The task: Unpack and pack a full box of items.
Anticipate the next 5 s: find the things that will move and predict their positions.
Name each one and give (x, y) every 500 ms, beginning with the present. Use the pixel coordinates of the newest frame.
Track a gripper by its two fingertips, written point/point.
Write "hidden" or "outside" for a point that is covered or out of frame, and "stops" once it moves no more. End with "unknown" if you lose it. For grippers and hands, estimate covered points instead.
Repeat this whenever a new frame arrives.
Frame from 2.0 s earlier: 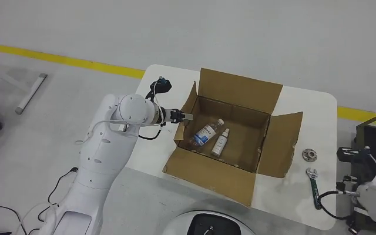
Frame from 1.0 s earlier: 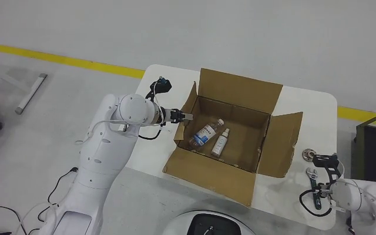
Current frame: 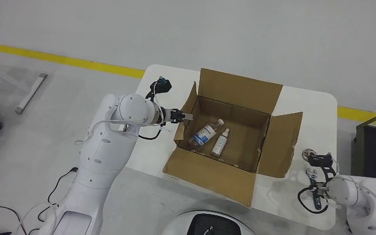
green-handled adjustable wrench: (314, 188) (315, 187) (313, 171) (288, 158) (262, 145) (257, 142) stops
robot's right gripper: (308, 190)/(324, 191) (312, 189)/(317, 189) (312, 171)/(313, 171) (304, 149)/(305, 149) (254, 143)/(254, 143) stops

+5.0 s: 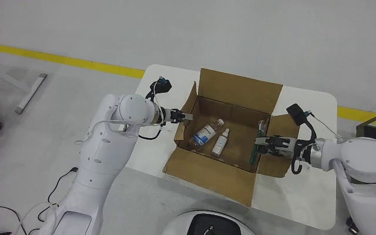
green-handled adjustable wrench: (257, 142) (248, 146) (239, 150) (234, 152) stops
round metal flange: hidden hidden hidden (310, 155) (310, 155) (310, 155) (310, 155) (310, 155) (310, 155) (310, 155) (304, 149)
robot's right gripper: (253, 141)/(257, 144) (253, 141)/(256, 144) (263, 128)/(264, 128) (371, 145)/(372, 145) (338, 158)/(338, 159) (310, 152)/(342, 162) (301, 146)/(344, 154) (306, 146)/(347, 153) (309, 152)/(327, 154) (306, 155)/(325, 157) (309, 156)/(316, 157)

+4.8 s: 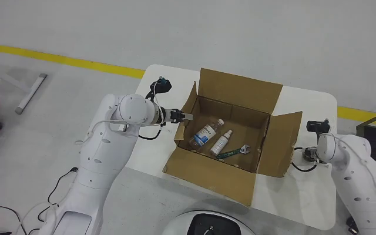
round metal flange: (310, 155) (294, 141) (279, 126) (241, 135) (237, 141) (235, 140) stops
robot's right gripper: (306, 155)/(322, 158) (310, 147)/(315, 148) (306, 110)/(310, 110) (242, 136)/(245, 135) (237, 141)/(240, 140) (227, 141)/(240, 136) (240, 115)/(258, 108) (305, 106)/(305, 106) (312, 107)/(312, 107) (275, 125)/(275, 125) (247, 133)/(248, 133)

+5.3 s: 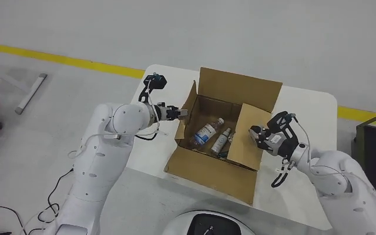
cardboard box: (224, 135) (224, 135) (224, 135) (223, 134) (221, 135) (219, 140) (219, 142) (219, 142) (219, 142) (220, 141) (225, 135)
robot's left gripper: (162, 110)/(189, 113) (156, 102)/(156, 102) (186, 115)/(187, 115) (199, 121)/(199, 121) (195, 120)/(196, 120) (186, 117)/(200, 122) (158, 118)/(187, 130) (153, 121)/(181, 130) (137, 132)/(163, 152) (152, 142)/(176, 164) (165, 129)/(189, 151)
robot's right gripper: (248, 131)/(248, 131) (246, 131)/(246, 131) (255, 120)/(255, 120) (300, 87)/(300, 87) (268, 83)/(268, 83) (263, 102)/(264, 102) (251, 123)/(251, 123) (247, 119)/(248, 119) (245, 121)/(245, 121) (246, 120)/(246, 120) (247, 118)/(247, 118)

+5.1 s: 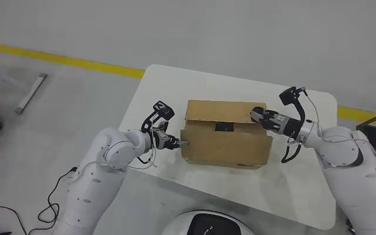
robot's left gripper: (165, 126)/(189, 145) (166, 122)/(191, 137) (160, 121)/(187, 136) (159, 126)/(185, 140) (163, 118)/(190, 135) (137, 116)/(168, 130) (138, 119)/(168, 133) (157, 117)/(182, 137) (161, 106)/(188, 124) (155, 98)/(187, 114) (147, 98)/(179, 113)
robot's right gripper: (249, 114)/(249, 114) (236, 117)/(236, 117) (228, 126)/(228, 126) (228, 126)/(229, 125) (231, 124)/(231, 124) (232, 124)/(232, 124) (232, 122)/(232, 122) (233, 124)/(233, 124) (232, 123)/(232, 123) stops

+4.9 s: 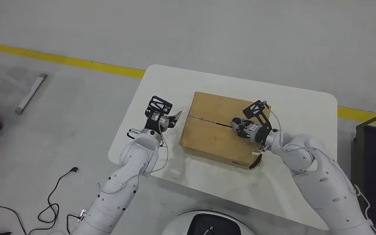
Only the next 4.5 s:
robot's left gripper: (151, 98)/(182, 113) (148, 111)/(175, 128) (152, 112)/(179, 128) (156, 106)/(183, 122) (171, 106)/(184, 116) (177, 106)/(177, 107) (172, 102)/(172, 102) (163, 91)/(175, 98) (162, 80)/(175, 86) (181, 83)/(182, 84)

